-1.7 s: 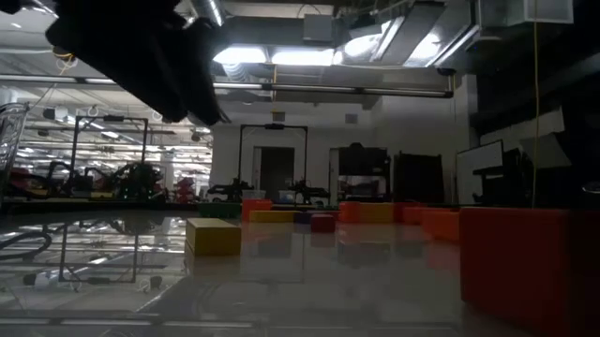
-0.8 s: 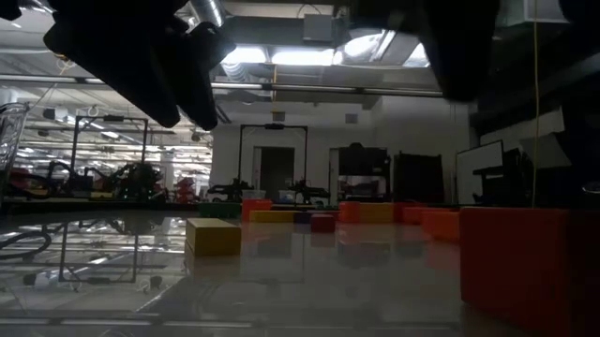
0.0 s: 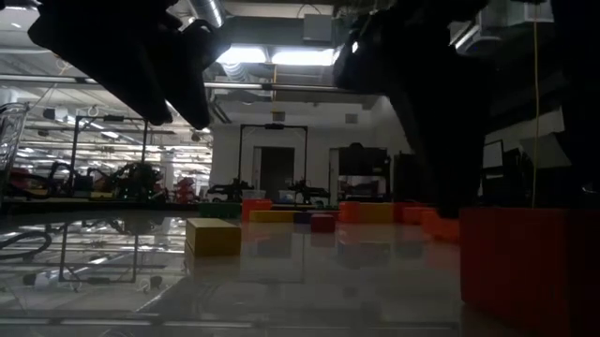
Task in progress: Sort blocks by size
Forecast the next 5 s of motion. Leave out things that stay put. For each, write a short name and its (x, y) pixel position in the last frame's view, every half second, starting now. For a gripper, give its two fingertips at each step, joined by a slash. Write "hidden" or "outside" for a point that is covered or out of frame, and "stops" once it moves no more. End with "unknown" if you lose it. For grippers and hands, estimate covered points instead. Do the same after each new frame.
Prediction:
large red-orange block: (530, 270) (555, 261) (566, 180) (561, 66) hidden hidden hidden hidden hidden hidden hidden
long yellow block: (213, 236) (213, 236) (213, 236) (213, 236) (213, 236) (213, 236) (213, 236) (213, 236) (213, 235) (177, 160) hidden
robot's left gripper: (203, 127)/(168, 124) (200, 125)/(163, 122) (205, 126)/(170, 124) (227, 133)/(201, 133) (234, 136)/(211, 135) (260, 127)/(243, 127) (238, 141)/(201, 135) (235, 216)/(193, 221) (223, 245)/(178, 250) (197, 184)/(177, 181) (11, 52)/outside
robot's right gripper: outside/(468, 208) outside/(515, 260) outside outside outside outside outside outside outside (444, 43)/(433, 47) (431, 157)/(429, 154)

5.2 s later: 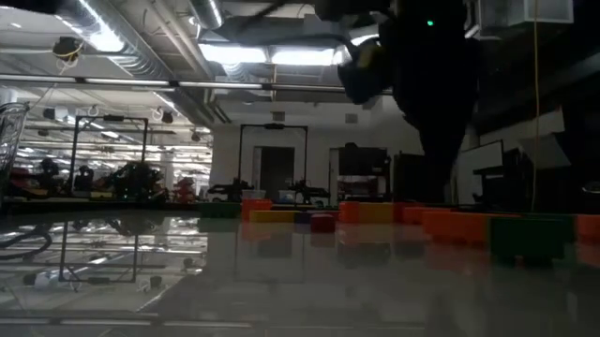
long orange block: (458, 227) (456, 225) (455, 224) (406, 199) (196, 59) hidden hidden hidden hidden (30, 11) hidden
robot's left gripper: outside outside outside outside outside (72, 36)/(65, 17) (123, 1)/outside outside outside outside outside
robot's right gripper: (442, 178)/(440, 175) (462, 216)/(465, 211) (436, 234)/(443, 230) (379, 206)/(384, 208) outside outside outside outside outside outside (296, 136)/(295, 137)

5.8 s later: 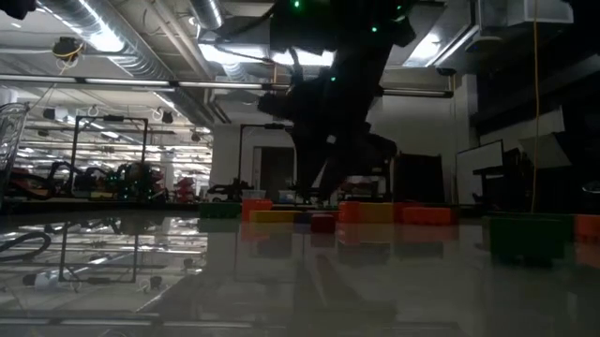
dark red block: (322, 223) (322, 223) (322, 223) (322, 223) (318, 221) (317, 223) (312, 222) (175, 122) (137, 74) (132, 46) (127, 18)
robot's left gripper: outside outside outside outside outside outside outside outside (16, 65)/outside (106, 4)/outside outside
robot's right gripper: (301, 190)/(319, 193) (304, 195)/(324, 198) (306, 192)/(327, 195) (306, 194)/(328, 198) (302, 211)/(325, 215) (301, 228)/(324, 231) (304, 233)/(319, 234) (151, 128)/(167, 144) outside/(100, 35) outside/(98, 22) outside

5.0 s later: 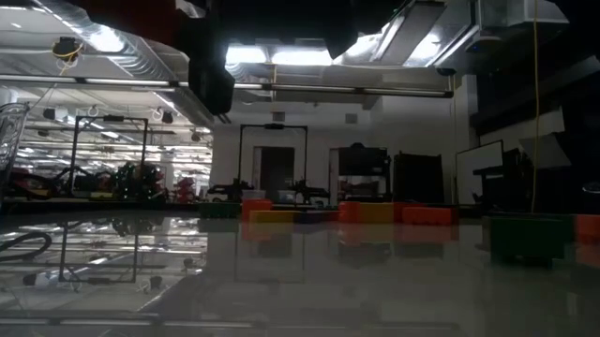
long yellow block: (275, 216) (275, 216) (275, 216) (275, 216) (275, 216) (275, 216) (277, 216) (285, 216) (285, 216) (286, 216) (268, 200)
robot's left gripper: outside outside (128, 12)/outside (109, 13)/(96, 9) outside outside outside outside outside outside outside
robot's right gripper: outside outside outside outside outside/(93, 13) (163, 85)/(166, 111) (254, 196)/(258, 198) (274, 204)/(275, 199) (279, 193)/(275, 188) (285, 202)/(282, 197) (287, 219)/(284, 215)

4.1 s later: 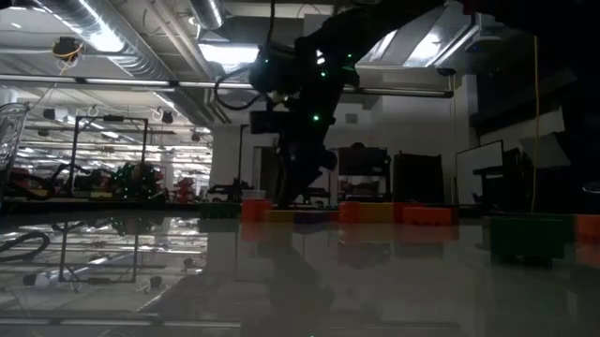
long yellow block: (285, 216) (287, 216) (263, 196) (217, 189) (109, 224) (95, 227) (95, 227) (95, 227) (99, 218) (104, 210) hidden
robot's left gripper: outside outside outside (66, 25)/(37, 11) (120, 46)/(88, 60) (116, 82)/(84, 80) (116, 147)/(117, 133) (126, 200)/(131, 199) (116, 231)/(118, 237) (141, 195)/(137, 195) (144, 49)/(139, 35)
robot's right gripper: (280, 199)/(277, 192) (287, 205)/(284, 200) (284, 216)/(281, 213) (227, 156)/(225, 162) (156, 77)/(154, 83) (159, 77)/(157, 89) (222, 110)/(216, 125) (315, 154)/(307, 157) (327, 160)/(318, 159) (373, 146)/(362, 146) (380, 105)/(373, 103)

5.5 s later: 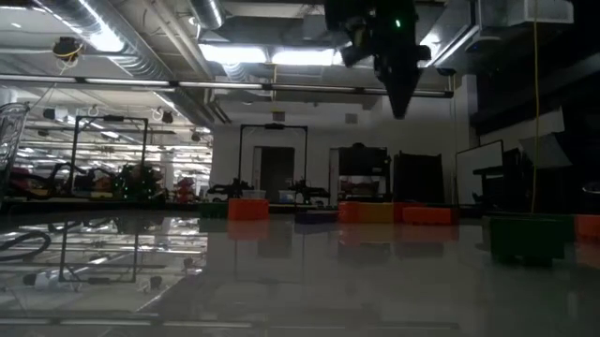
orange studded block: (427, 215) (427, 215) (427, 215) (424, 215) (415, 214) (388, 173) (325, 70) hidden hidden (155, 4) (157, 8)
robot's left gripper: outside outside outside outside outside outside outside outside (64, 36)/(42, 8) (120, 47)/(108, 32) (135, 68)/(126, 57)
robot's right gripper: (400, 112)/(397, 111) (412, 169)/(411, 167) (422, 200)/(421, 197) (420, 212)/(420, 208) (410, 213)/(410, 213) (401, 202)/(401, 202) (348, 61)/(348, 61) outside outside outside outside

